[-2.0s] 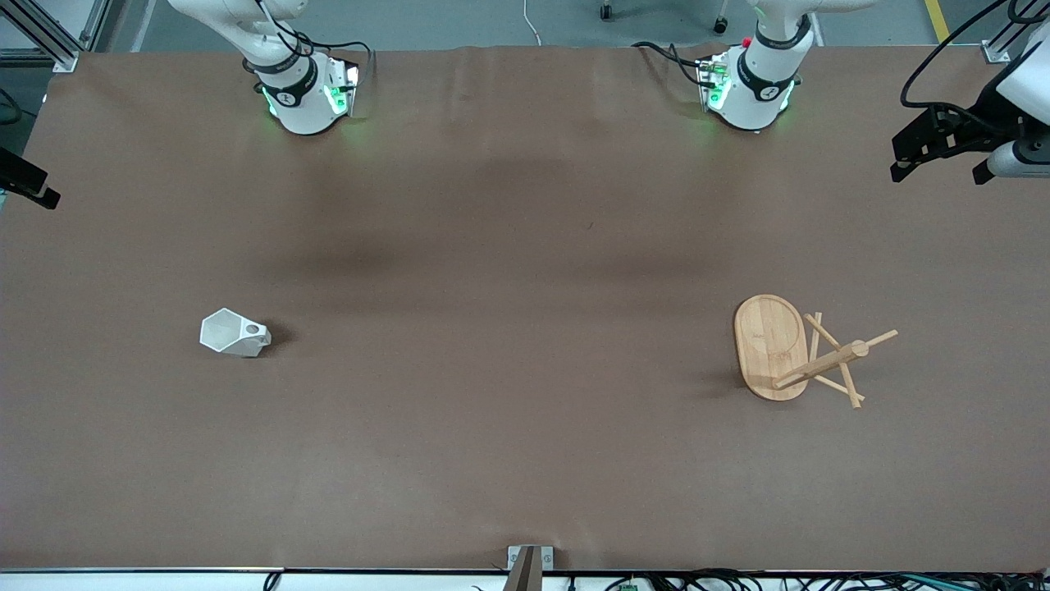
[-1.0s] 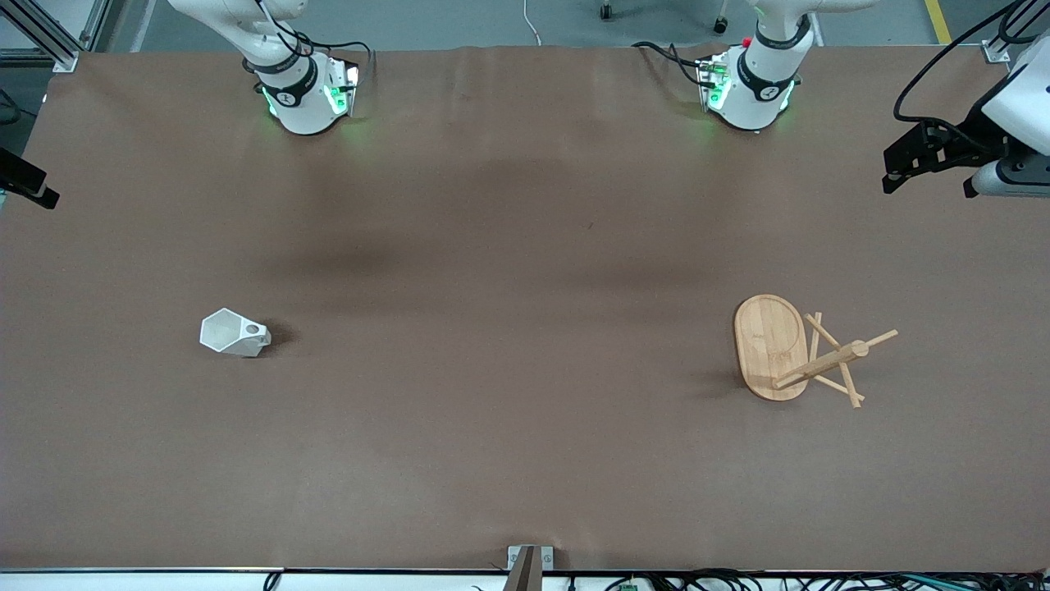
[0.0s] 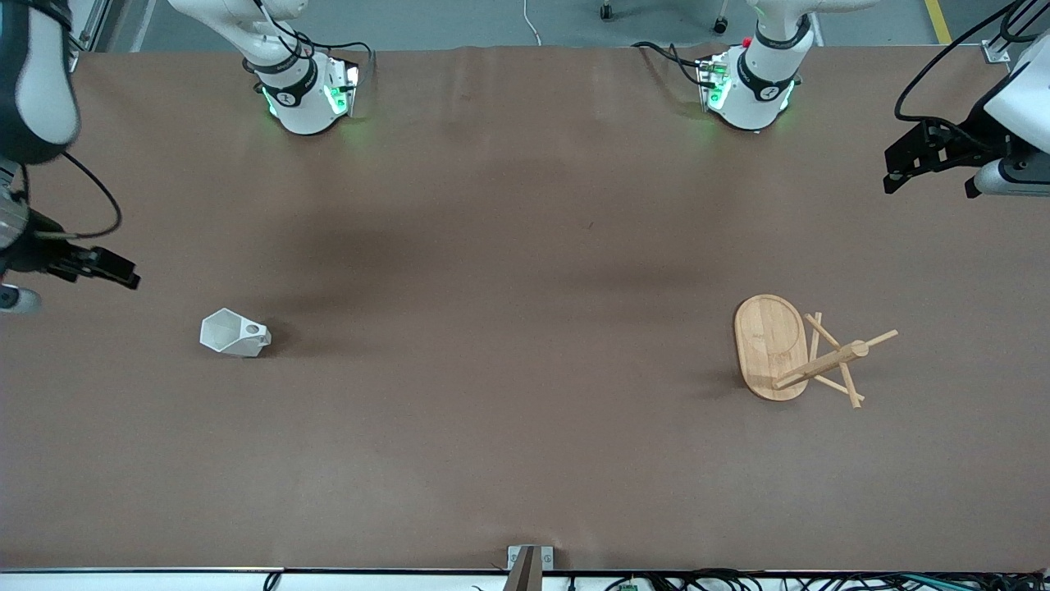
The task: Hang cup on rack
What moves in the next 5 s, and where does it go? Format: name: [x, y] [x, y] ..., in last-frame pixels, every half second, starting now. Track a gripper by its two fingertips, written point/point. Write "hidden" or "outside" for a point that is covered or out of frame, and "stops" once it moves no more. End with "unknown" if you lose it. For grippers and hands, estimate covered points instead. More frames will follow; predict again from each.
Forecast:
white faceted cup: [235, 333] [235, 333] [236, 334] [238, 334] [240, 335] [240, 338] [249, 334] [287, 309] [325, 283] [366, 258] [436, 229]
robot's left gripper: [889, 188]/[964, 191] [889, 188]/[964, 192] [889, 189]/[964, 192] [888, 190]/[964, 193] [886, 192]/[961, 196] [883, 193]/[957, 196] [871, 192]/[944, 197] [865, 192]/[938, 197] [823, 186]/[893, 197] [682, 182]/[743, 214] [591, 173]/[633, 225]
robot's right gripper: [66, 273]/[124, 280] [142, 314]/[191, 317] [180, 323]/[225, 324] [194, 325]/[229, 326] [204, 333]/[219, 333] [204, 340]/[219, 340] [204, 350]/[212, 350] [219, 334]/[221, 334] [261, 301]/[263, 301] [354, 264]/[355, 264] [433, 238]/[434, 237]

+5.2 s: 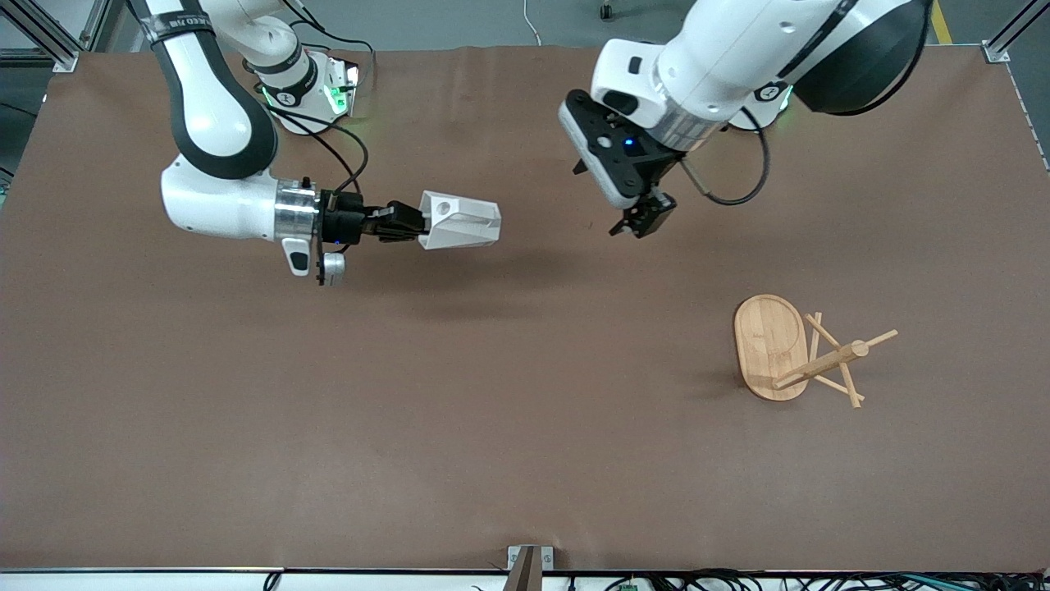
white faceted cup: [459, 220] [475, 215] [491, 210] [507, 206] [511, 203] [514, 202] [515, 200] [517, 203] [534, 224] [563, 256] [601, 288]
robot's left gripper: [580, 174]/[613, 230] [518, 141]/[537, 197] [509, 141]/[521, 197] [515, 156]/[525, 211] [521, 168]/[530, 222] [526, 170]/[532, 224] [529, 174]/[533, 226] [531, 183]/[534, 224] [545, 198]/[549, 239] [575, 229]/[589, 269] [610, 255]/[645, 288]
robot's right gripper: [449, 230]/[450, 229] [496, 218]/[497, 217] [500, 220]/[500, 220] [501, 220]/[501, 219] [506, 216]/[506, 214] [506, 215]/[506, 214] [509, 213]/[510, 211] [509, 215]/[509, 213] [499, 224]/[507, 204] [414, 270]/[428, 243] [267, 306]/[297, 291]

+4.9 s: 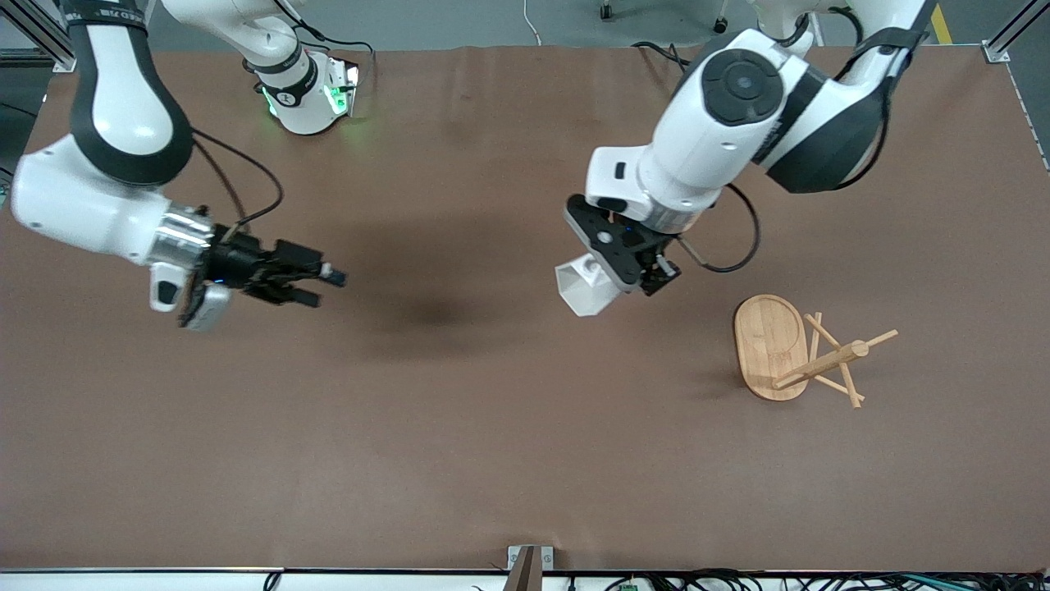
white faceted cup: [591, 284] [626, 297] [683, 298] [736, 299] [745, 298] [754, 296] [762, 299] [768, 313] [771, 320] [775, 324] [786, 327]
robot's left gripper: [601, 250]/[631, 286] [617, 260]/[660, 285] [677, 280]/[724, 296] [719, 265]/[763, 279] [729, 262]/[767, 281] [747, 262]/[781, 283] [753, 268]/[786, 290] [759, 283]/[793, 305] [757, 290]/[791, 312] [767, 294]/[800, 316] [780, 296]/[813, 319]
robot's right gripper: [312, 303]/[338, 283] [163, 298]/[212, 295] [13, 210]/[85, 217] outside/[30, 173] outside/[39, 171] outside/[45, 172] outside/[40, 180] stops

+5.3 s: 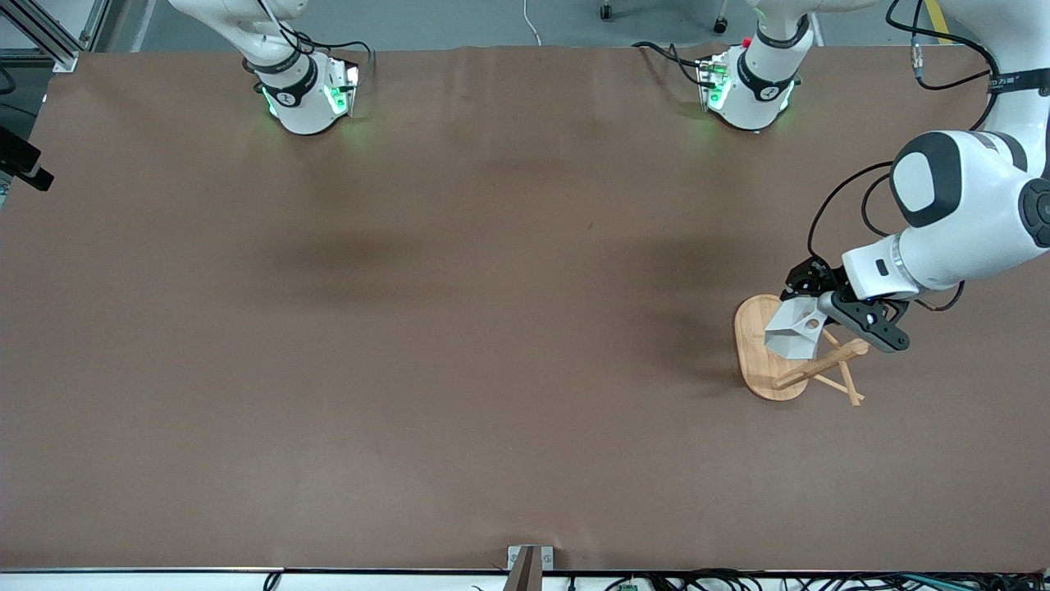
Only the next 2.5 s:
white faceted cup: [796, 328] [799, 337] [802, 345] stops
robot's left gripper: [786, 298]/[819, 320] [793, 304]/[830, 328] [797, 300]/[843, 324] [801, 252]/[858, 262] [842, 225]/[912, 231] [874, 192]/[948, 197]

